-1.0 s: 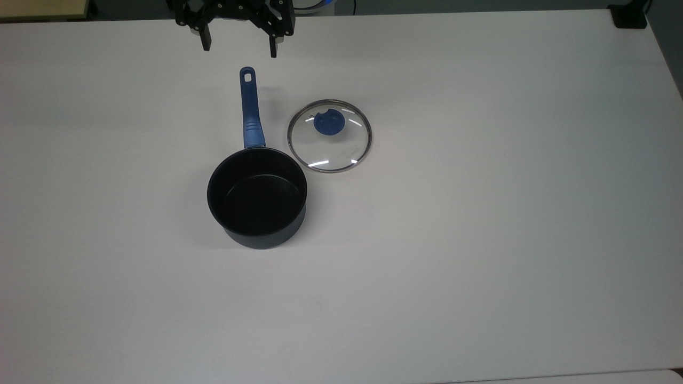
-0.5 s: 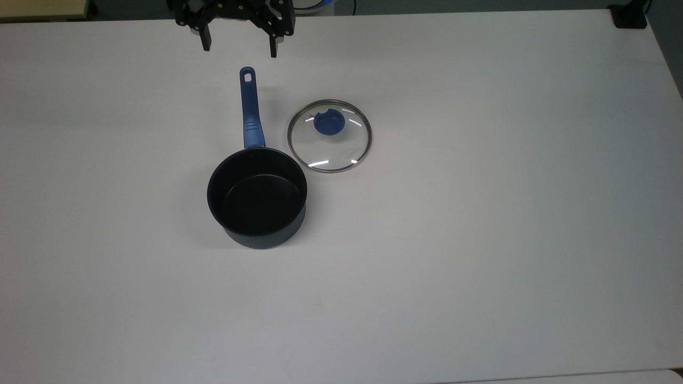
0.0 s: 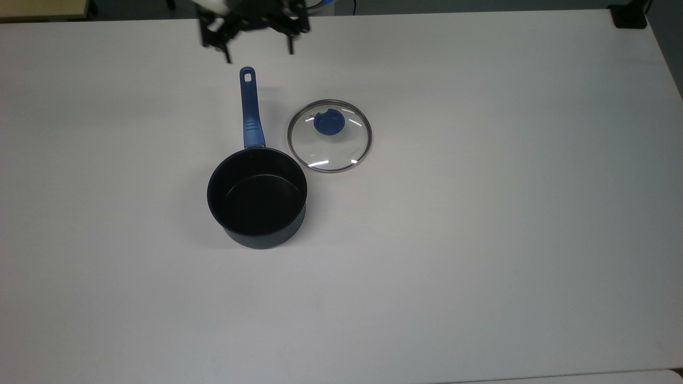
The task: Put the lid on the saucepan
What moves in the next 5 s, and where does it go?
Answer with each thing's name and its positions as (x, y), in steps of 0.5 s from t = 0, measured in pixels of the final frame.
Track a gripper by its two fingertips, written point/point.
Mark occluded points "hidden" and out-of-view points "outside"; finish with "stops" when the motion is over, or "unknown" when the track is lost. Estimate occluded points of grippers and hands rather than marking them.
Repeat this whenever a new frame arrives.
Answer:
glass lid with blue knob: (330, 134) (330, 134) (331, 134) (334, 134) (327, 137) (324, 138) (322, 140) (325, 138) (330, 130) (292, 142) (273, 171)
gripper: (232, 58)/(288, 51) (298, 95)/(343, 79) (316, 122)/(356, 105) (323, 126)/(349, 115) (321, 127)/(348, 116) (303, 129)/(343, 113) (297, 136)/(337, 123) (306, 135)/(334, 128) (330, 114)/(360, 107) (278, 122)/(316, 120) (243, 169)/(279, 169)

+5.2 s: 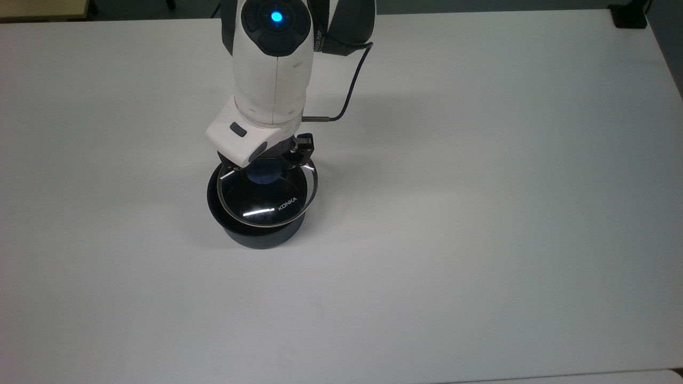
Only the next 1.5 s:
gripper: (244, 172)/(280, 171) (232, 170)/(285, 169) (215, 140)/(273, 148) (229, 58)/(287, 73)

